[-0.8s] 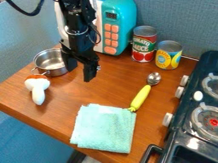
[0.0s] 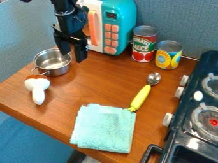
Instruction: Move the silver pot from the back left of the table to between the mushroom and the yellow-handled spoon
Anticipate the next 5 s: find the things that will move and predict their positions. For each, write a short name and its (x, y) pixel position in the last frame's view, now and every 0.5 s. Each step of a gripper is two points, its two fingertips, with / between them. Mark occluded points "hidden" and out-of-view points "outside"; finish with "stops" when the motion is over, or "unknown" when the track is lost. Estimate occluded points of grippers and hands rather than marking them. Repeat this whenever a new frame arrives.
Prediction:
silver pot: (52, 62) (52, 62) (52, 62) (52, 62) (52, 62) (51, 62) (53, 62) (71, 61) (87, 73) (99, 78) (109, 77)
black robot gripper: (65, 54)/(79, 62) (58, 51)/(72, 59) (55, 53)/(69, 59) (56, 60)/(71, 66) (56, 67)/(71, 73) (62, 67)/(68, 71) (64, 67)/(69, 70) (83, 66)/(87, 68) (100, 80)/(104, 82) (111, 87)/(115, 89) (119, 85)/(123, 87)

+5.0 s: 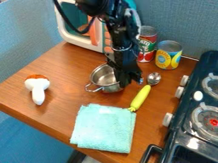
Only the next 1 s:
black robot gripper: (119, 85)/(123, 87) (115, 85)/(125, 89) (102, 77)/(117, 83)

